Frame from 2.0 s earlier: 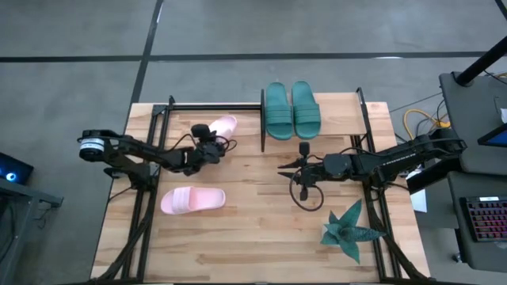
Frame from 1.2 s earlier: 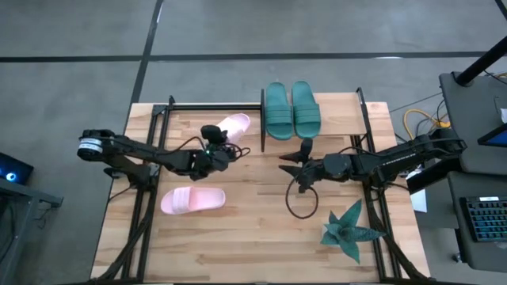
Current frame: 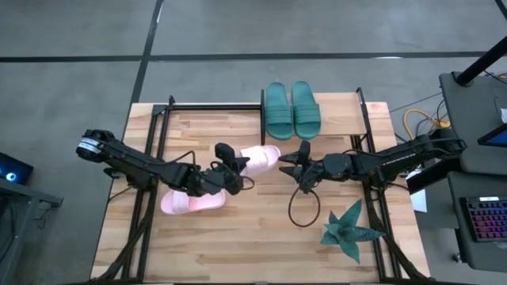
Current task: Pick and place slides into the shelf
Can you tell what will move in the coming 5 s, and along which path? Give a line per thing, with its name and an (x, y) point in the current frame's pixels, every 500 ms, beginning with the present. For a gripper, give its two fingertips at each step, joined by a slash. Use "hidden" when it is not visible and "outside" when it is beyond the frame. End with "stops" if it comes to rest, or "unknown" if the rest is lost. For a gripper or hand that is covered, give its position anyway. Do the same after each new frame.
pink slide sandal: (253, 162) (257, 166) (257, 167) (258, 165) (261, 173) (263, 181) (265, 189) (265, 194) (265, 194) (261, 183) (252, 159)
robot's left gripper: (249, 158)/(249, 158) (254, 161)/(254, 161) (254, 162)/(254, 162) (253, 158)/(253, 161) (227, 144)/(231, 154) (222, 163)/(225, 176) (228, 183)/(228, 196) (240, 195)/(241, 205) (240, 197)/(241, 203) (240, 198)/(240, 200) (236, 177)/(237, 179)
robot's right gripper: (279, 168)/(278, 160) (279, 169)/(277, 161) (278, 171)/(277, 166) (278, 168)/(278, 166) (284, 163)/(284, 162) (296, 181)/(296, 180) (296, 185)/(296, 184) (296, 185)/(296, 184) (296, 185)/(296, 184) (294, 182)/(294, 180) (291, 170)/(292, 161)

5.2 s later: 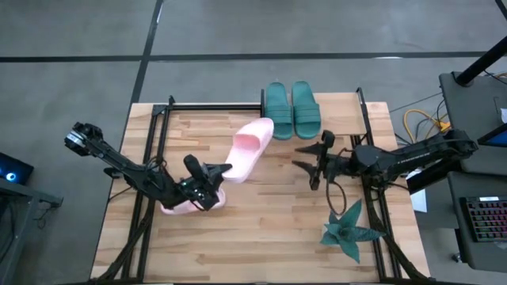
pink slide sandal: (248, 150) (251, 146) (255, 142) (257, 139) (259, 139) (265, 141) (265, 141) (272, 133) (284, 124) (314, 120) (327, 118)
robot's left gripper: (232, 166)/(233, 168) (234, 154)/(234, 156) (248, 156)/(248, 158) (248, 156)/(248, 157) (250, 156)/(250, 157) (256, 159)/(256, 160) (257, 158)/(256, 159) (255, 158)/(256, 163) (235, 160)/(238, 170) (227, 164)/(229, 175) (230, 167)/(232, 178)
robot's right gripper: (291, 161)/(294, 151) (293, 143)/(297, 133) (273, 149)/(273, 139) (268, 142)/(268, 133) (269, 134)/(269, 125) (270, 129)/(270, 122) (273, 125)/(273, 124) (275, 120)/(275, 120) (287, 109)/(287, 109) (320, 105)/(320, 105) (333, 108)/(333, 108)

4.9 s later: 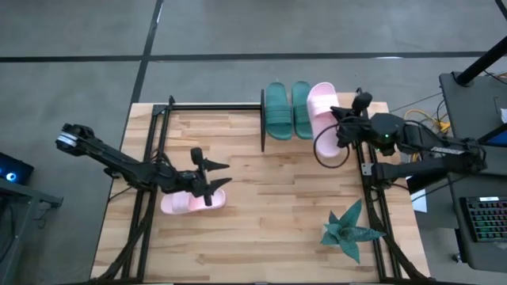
pink slide sandal: (325, 120) (335, 111) (335, 107) stops
robot's right gripper: (330, 108)/(330, 108) (339, 100)/(340, 100) (340, 95)/(340, 95) (334, 95)/(334, 95) (336, 97)/(336, 95) (335, 100)/(337, 92) (330, 104)/(331, 97) (330, 101)/(330, 95) stops

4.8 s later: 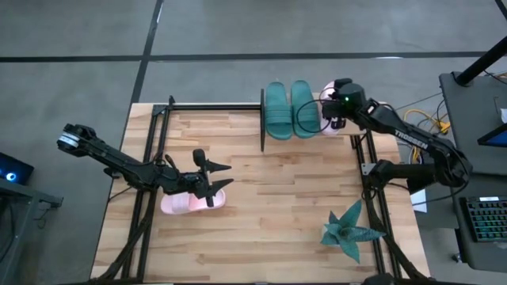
robot's left gripper: (231, 167)/(233, 178) (231, 167)/(233, 178) (231, 167)/(233, 178) (231, 167)/(233, 178) (231, 168)/(233, 178) (231, 168)/(233, 178) (231, 168)/(233, 178) (231, 168)/(233, 179) (229, 168)/(231, 180) (222, 180)/(225, 189) (189, 195)/(197, 198)
robot's right gripper: (328, 100)/(328, 95) (329, 95)/(330, 95) (329, 96)/(329, 96) (328, 97)/(328, 97) (327, 99)/(327, 98) (324, 100)/(324, 95) (321, 102)/(323, 97) (303, 140)/(303, 136) (285, 174)/(285, 170) stops

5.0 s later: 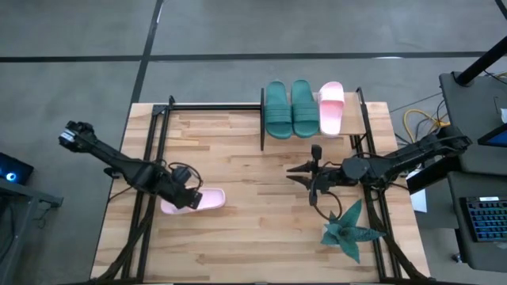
pink slide sandal: (193, 200) (193, 200) (193, 200) (193, 200) (192, 200) (197, 198) (203, 198) (207, 192) (209, 189) (211, 188) (213, 186)
robot's left gripper: (189, 195)/(197, 198) (167, 197)/(177, 201) (167, 199)/(176, 203) (169, 202)/(177, 205) (172, 205)/(180, 208) (179, 204)/(186, 206) (185, 201)/(187, 202) (193, 197)/(193, 197) stops
robot's right gripper: (286, 176)/(286, 172) (286, 176)/(286, 172) (286, 176)/(286, 173) (286, 176)/(286, 173) (286, 176)/(286, 173) (286, 176)/(286, 173) (286, 176)/(286, 173) (284, 182)/(284, 178) (271, 192)/(269, 188) (253, 197)/(250, 195) (252, 187)/(247, 187)

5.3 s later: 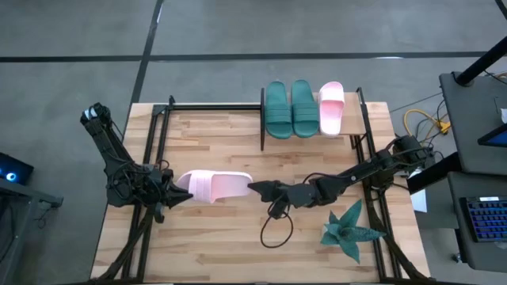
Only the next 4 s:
pink slide sandal: (213, 185) (213, 186) (213, 181) (229, 152) (265, 108) (286, 100) (305, 93) (327, 93) (344, 93)
robot's left gripper: (192, 194)/(192, 194) (192, 194)/(192, 194) (192, 189)/(192, 189) (187, 171)/(190, 184) (185, 166)/(189, 181) (185, 166)/(189, 181) (185, 165)/(190, 179) stops
robot's right gripper: (252, 185)/(248, 184) (250, 187)/(247, 187) (248, 183)/(247, 183) (255, 168)/(255, 167) (282, 141)/(282, 141) (304, 130)/(304, 129) (319, 125)/(319, 125) (339, 120)/(339, 120) (350, 116)/(350, 116)

